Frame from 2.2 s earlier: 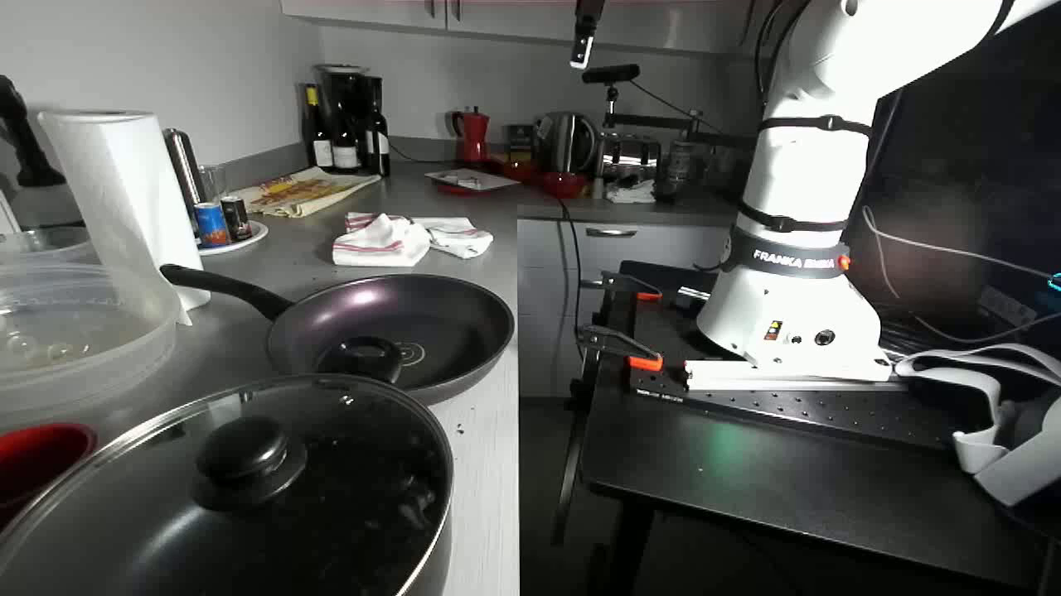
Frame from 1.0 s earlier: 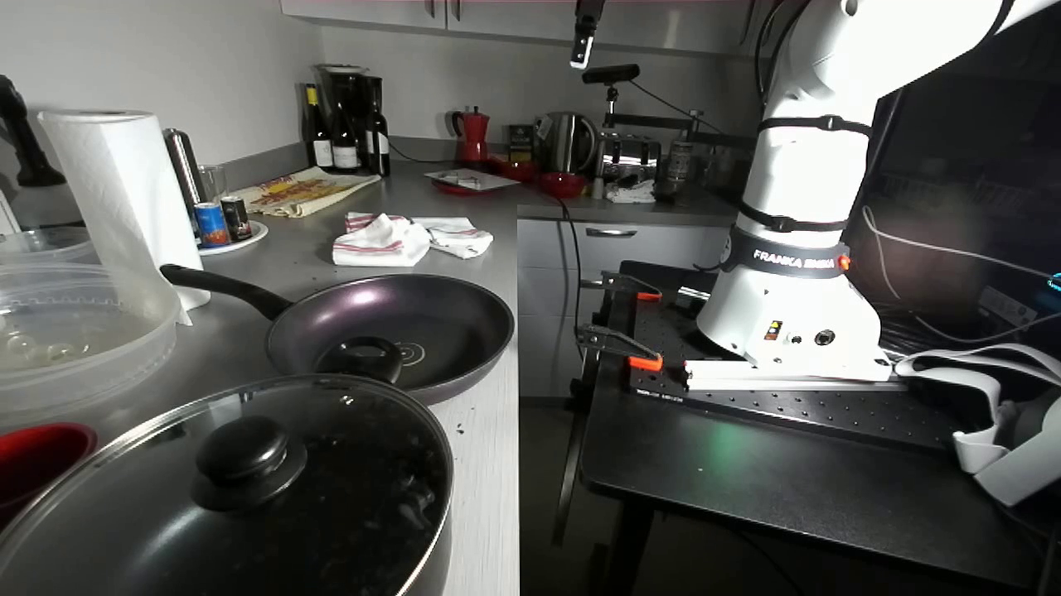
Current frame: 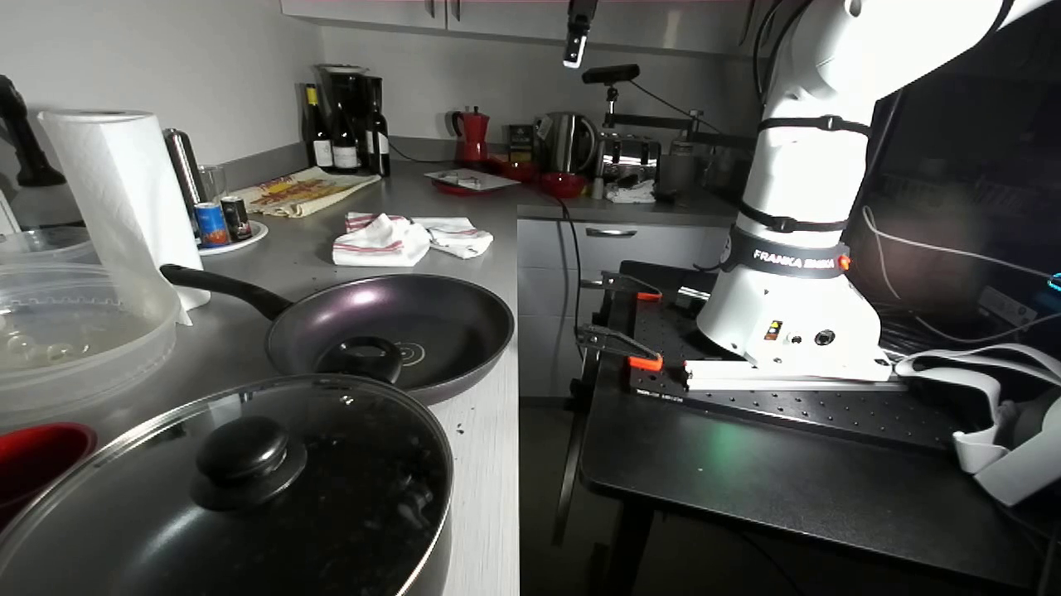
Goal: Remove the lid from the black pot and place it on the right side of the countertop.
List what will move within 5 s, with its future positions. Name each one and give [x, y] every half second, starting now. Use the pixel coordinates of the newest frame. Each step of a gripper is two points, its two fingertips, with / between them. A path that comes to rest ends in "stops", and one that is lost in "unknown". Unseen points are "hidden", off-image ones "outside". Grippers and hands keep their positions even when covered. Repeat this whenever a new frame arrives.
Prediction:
gripper: [568, 59]/[569, 66] [521, 56]/[524, 66] [456, 50]/[464, 65] [392, 69]/[410, 86] [344, 103]/[376, 121] [344, 169]/[391, 190] [317, 237]/[376, 262] [280, 291]/[345, 322] [248, 343]/[322, 380] [231, 390]/[314, 437] [217, 413]/[309, 464]

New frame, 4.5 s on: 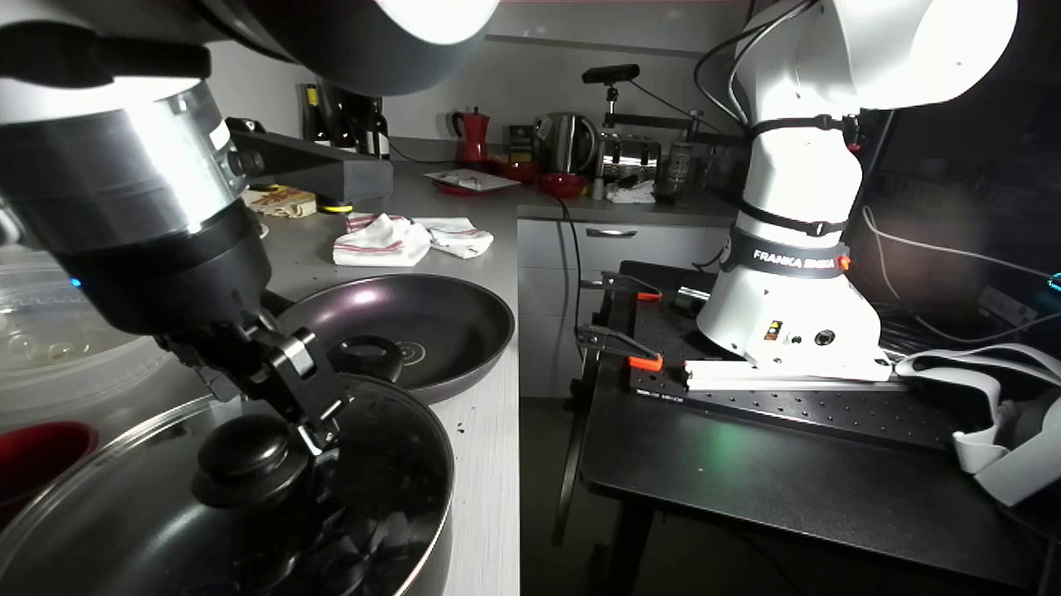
glass lid with black knob: [232, 495] [232, 495] [225, 493] [212, 491] [207, 488] [194, 474] [167, 415] [173, 297] [239, 207] [324, 147] [391, 138]
gripper: [230, 392]/[314, 440] [216, 415]/[308, 466] [190, 430]/[279, 481] [185, 434]/[239, 468] [182, 432]/[232, 463] [168, 414]/[216, 448] [136, 324]/[181, 362] [158, 210]/[184, 240] [250, 147]/[259, 168] [334, 110]/[333, 122] [402, 108]/[396, 115]

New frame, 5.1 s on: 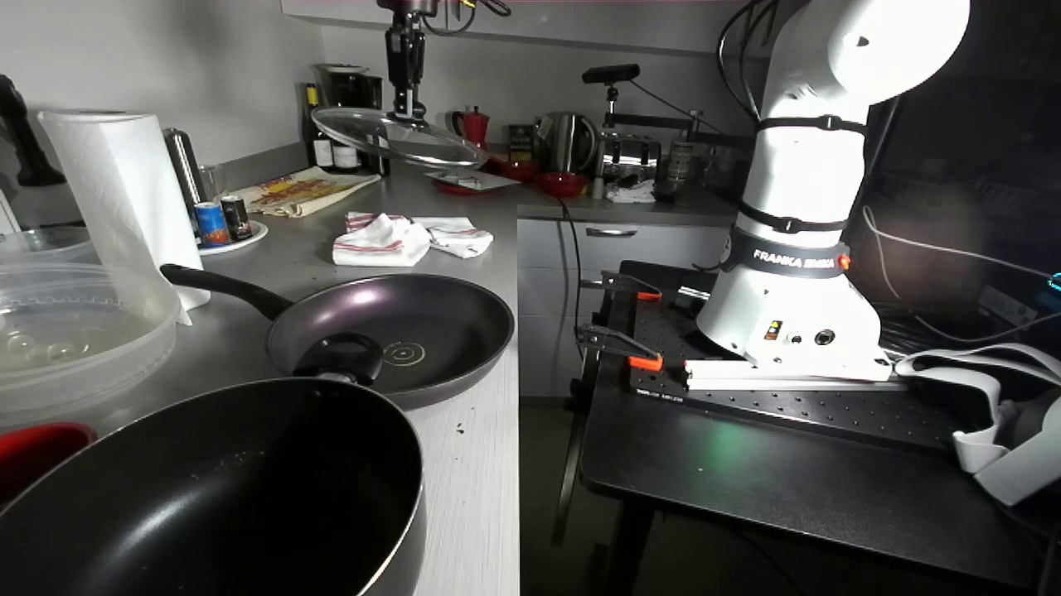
glass lid with black knob: [400, 137] [435, 151] [438, 179] [438, 208] [431, 223] [424, 238] [419, 250] stops
gripper: [409, 110]/[403, 116] [449, 129]/[439, 132] [453, 160]/[442, 163] [449, 190]/[437, 193] [443, 204]/[430, 206] [434, 222]/[421, 225] [428, 232]/[416, 237] [428, 234]/[415, 238] [430, 234]/[407, 242] [429, 231]/[406, 240] [435, 207]/[413, 215]

